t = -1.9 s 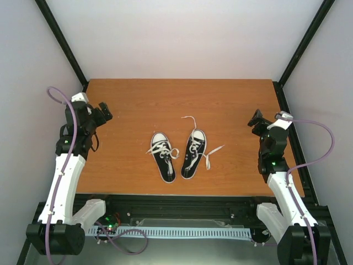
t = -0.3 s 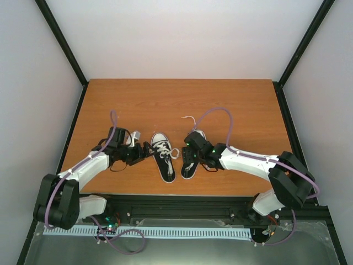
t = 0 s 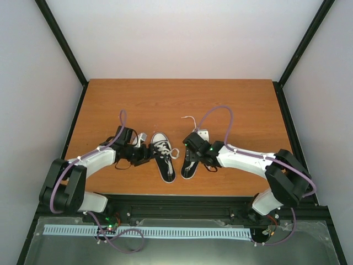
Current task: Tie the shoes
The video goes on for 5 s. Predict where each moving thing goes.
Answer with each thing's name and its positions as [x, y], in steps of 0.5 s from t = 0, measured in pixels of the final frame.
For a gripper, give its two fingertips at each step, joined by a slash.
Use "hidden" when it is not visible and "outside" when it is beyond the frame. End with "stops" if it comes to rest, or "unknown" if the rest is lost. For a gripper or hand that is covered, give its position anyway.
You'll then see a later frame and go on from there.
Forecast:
black sneaker with white laces: [163, 157] [163, 157] [164, 157] [173, 159] [176, 160] stops
black sneaker with white laces: [194, 154] [194, 154] [205, 151] [225, 149] [230, 149] stops
robot's left gripper: [150, 160]/[161, 155] [149, 157]/[161, 153] [153, 157]/[163, 153] [169, 153]/[178, 151] [156, 141]/[172, 140] [133, 101]/[156, 103] [126, 109]/[149, 112] [131, 110]/[154, 115] [152, 151]/[166, 153] [164, 162]/[173, 162] [170, 166]/[177, 166]
robot's right gripper: [190, 151]/[206, 150] [189, 151]/[201, 151] [200, 147]/[201, 147] [230, 142]/[230, 142] [219, 138]/[237, 140] [188, 149]/[203, 150] [189, 150]/[196, 151] [185, 150]/[190, 151] [190, 149]/[190, 149] [196, 142]/[196, 142] [198, 142]/[198, 142]

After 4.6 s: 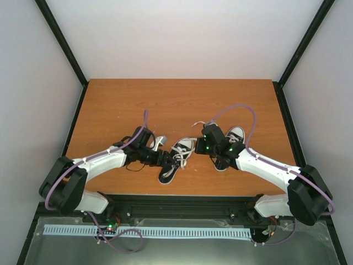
robot's left gripper: [167, 163]/[175, 163] [172, 165]/[178, 165] [182, 168]/[183, 168] [173, 165]/[180, 167] [178, 147]/[186, 151] [186, 145]/[191, 148] [188, 146]/[188, 146] [172, 144]/[172, 144] [170, 146]/[170, 146] stops
robot's right gripper: [197, 142]/[198, 142] [198, 142]/[199, 142] [194, 135]/[195, 135] [188, 138]/[188, 138] [189, 139]/[189, 139] [190, 138]/[190, 138] [190, 139]/[190, 139] [185, 144]/[197, 144] [177, 157]/[184, 155] [180, 156]/[183, 155] [183, 151]/[183, 151]

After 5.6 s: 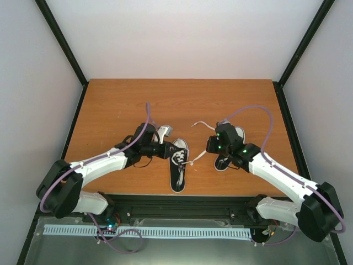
robot's left gripper: [178, 149]/[178, 149] [185, 148]/[185, 148] [188, 148]/[189, 148] [189, 149]/[191, 150] [190, 151]/[193, 152] [169, 134]/[182, 141] [147, 108]/[167, 109] [136, 108]/[158, 112] [139, 112]/[161, 117] [142, 113]/[163, 118] [174, 140]/[186, 146]
robot's right gripper: [210, 140]/[210, 140] [205, 120]/[206, 120] [198, 120]/[198, 120] [195, 118]/[195, 118] [193, 118]/[194, 118] [204, 139]/[204, 139] [201, 172]/[214, 174] [197, 153]/[212, 155] [198, 159]/[207, 159] [202, 155]/[202, 155] [201, 127]/[201, 127]

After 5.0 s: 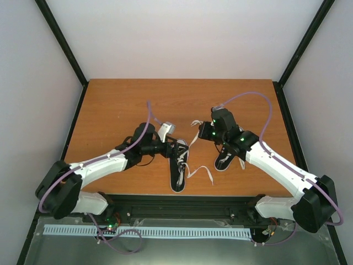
robot's left gripper: [177, 141]/[189, 148] [190, 144]/[197, 149] [191, 141]/[191, 141] [179, 140]/[179, 140] [181, 144]/[181, 144] [182, 144]/[182, 144] [183, 146]/[183, 146] [187, 152]/[188, 153] [190, 149]/[194, 151] [191, 148]/[196, 152] [195, 149]/[200, 153]
robot's right gripper: [200, 127]/[200, 127] [198, 125]/[198, 125] [200, 127]/[208, 129] [194, 162]/[210, 161] [203, 171]/[213, 170] [203, 168]/[211, 168] [204, 168]/[209, 168] [209, 156]/[209, 156] [207, 127]/[207, 127] [204, 125]/[205, 125] [204, 124]/[204, 124]

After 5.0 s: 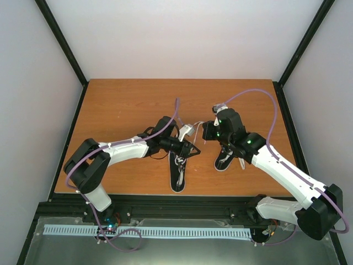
robot's left gripper: [195, 149]/[200, 153] [199, 155]/[199, 156] [196, 161]/[196, 161] [190, 161]/[190, 161] [186, 156]/[186, 157] [187, 159]/[187, 159] [185, 164]/[185, 164] [185, 165]/[185, 165] [184, 155]/[184, 155] [184, 157]/[184, 157] [184, 158]/[184, 158]
robot's right gripper: [204, 124]/[204, 124] [204, 125]/[205, 125] [202, 127]/[202, 127] [186, 131]/[187, 131] [185, 136]/[197, 134] [176, 147]/[183, 140] [172, 150]/[178, 142] [175, 152]/[181, 143] [177, 160]/[180, 148] [172, 155]/[176, 144] [172, 155]/[176, 143]

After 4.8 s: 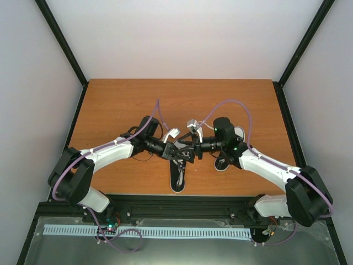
robot's left gripper: [184, 158]/[184, 158] [184, 158]/[184, 158] [184, 158]/[185, 158] [185, 157]/[185, 157] [185, 157]/[185, 157] [185, 157]/[185, 157] [185, 157]/[185, 157] [185, 154]/[185, 155] [183, 153]/[184, 154] [179, 150]/[183, 150] [175, 147]/[183, 149]
robot's right gripper: [174, 154]/[178, 141] [171, 157]/[174, 146] [172, 166]/[174, 157] [173, 166]/[180, 156] [173, 163]/[181, 155] [179, 160]/[187, 153] [178, 161]/[186, 154] [179, 157]/[181, 156] [187, 155]/[187, 155] stops

